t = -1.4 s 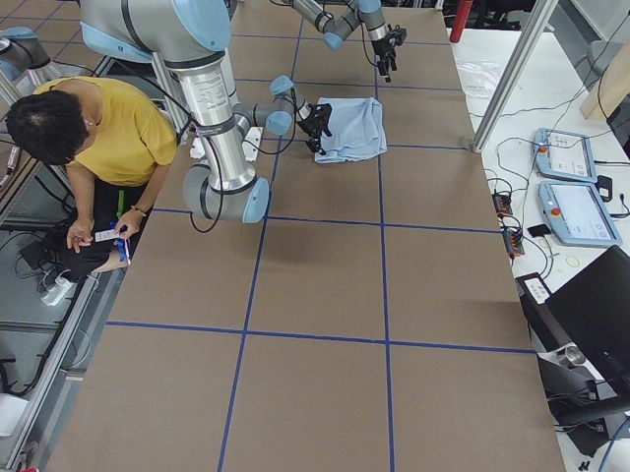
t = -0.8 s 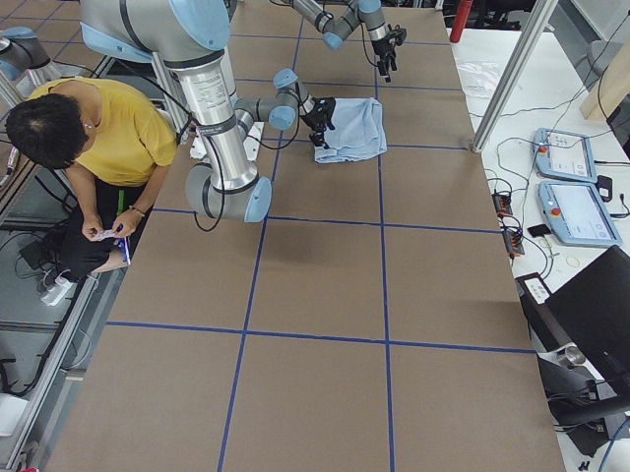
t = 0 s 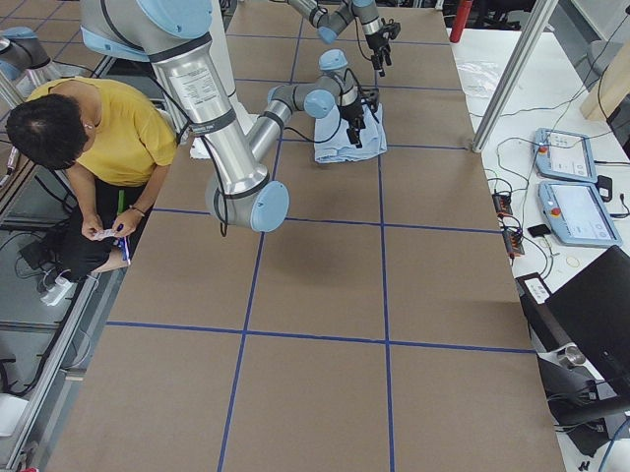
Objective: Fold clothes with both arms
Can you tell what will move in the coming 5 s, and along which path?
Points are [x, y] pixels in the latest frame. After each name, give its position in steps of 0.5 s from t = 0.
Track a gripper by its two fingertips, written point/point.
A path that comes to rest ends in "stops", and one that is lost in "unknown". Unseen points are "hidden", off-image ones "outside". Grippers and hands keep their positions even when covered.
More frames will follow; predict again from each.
robot's left gripper: [389, 67]/[383, 77] [382, 55]/[373, 65] [387, 21]/[375, 32] outside/[371, 6] outside outside stops
robot's right gripper: [363, 130]/[360, 148] [387, 171]/[391, 190] [378, 238]/[389, 264] [328, 295]/[334, 328] [316, 304]/[318, 337] [318, 301]/[319, 334] [318, 300]/[319, 333] [318, 300]/[319, 333] [319, 298]/[320, 331] [320, 294]/[322, 327] [322, 293]/[323, 326]

